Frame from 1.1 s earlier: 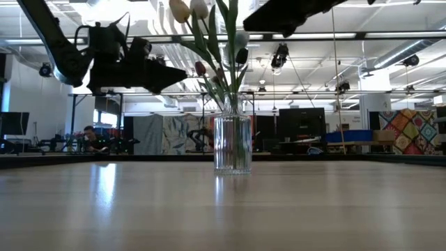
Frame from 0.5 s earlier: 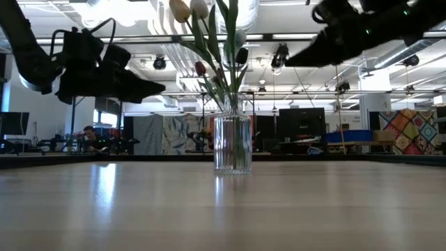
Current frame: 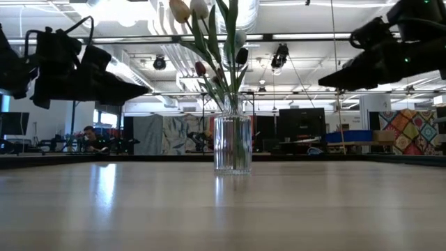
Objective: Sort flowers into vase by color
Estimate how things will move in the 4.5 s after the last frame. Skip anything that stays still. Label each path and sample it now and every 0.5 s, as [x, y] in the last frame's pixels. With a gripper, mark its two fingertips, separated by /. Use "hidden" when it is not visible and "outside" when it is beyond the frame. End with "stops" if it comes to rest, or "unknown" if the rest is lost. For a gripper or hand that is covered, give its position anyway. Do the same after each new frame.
robot's left gripper: [148, 91]/[148, 91] [144, 97]/[144, 97] [146, 93]/[146, 93] [130, 90]/[130, 90] [121, 82]/[121, 82] [122, 93]/[122, 93] [123, 100]/[123, 100] stops
robot's right gripper: [318, 81]/[318, 81] [333, 81]/[333, 81] [342, 78]/[342, 78] [343, 76]/[343, 76] [342, 77]/[342, 77] [341, 82]/[341, 82] stops

